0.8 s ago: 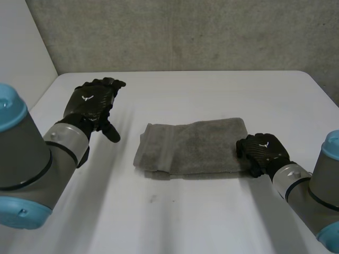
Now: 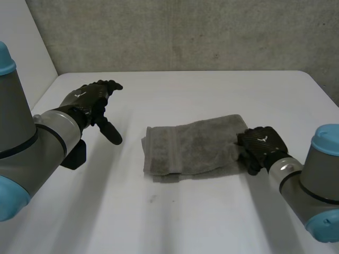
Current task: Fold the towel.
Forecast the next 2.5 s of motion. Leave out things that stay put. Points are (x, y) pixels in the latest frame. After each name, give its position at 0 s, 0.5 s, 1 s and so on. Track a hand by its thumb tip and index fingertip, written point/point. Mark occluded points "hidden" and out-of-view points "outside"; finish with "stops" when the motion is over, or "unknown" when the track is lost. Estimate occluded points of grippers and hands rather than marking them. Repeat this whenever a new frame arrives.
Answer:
gray towel: (196, 148) (195, 148) (194, 147) (190, 148) (185, 148) (181, 149)
left hand: (120, 142)/(121, 87) (120, 142)/(122, 87) (121, 141)/(122, 86) (135, 145)/(137, 94) (153, 150)/(154, 105) (170, 155)/(172, 115)
right hand: (241, 157)/(240, 146) (243, 151)/(243, 141) (245, 145)/(247, 136) (234, 147)/(233, 129) (220, 152)/(216, 122) (207, 156)/(198, 115)

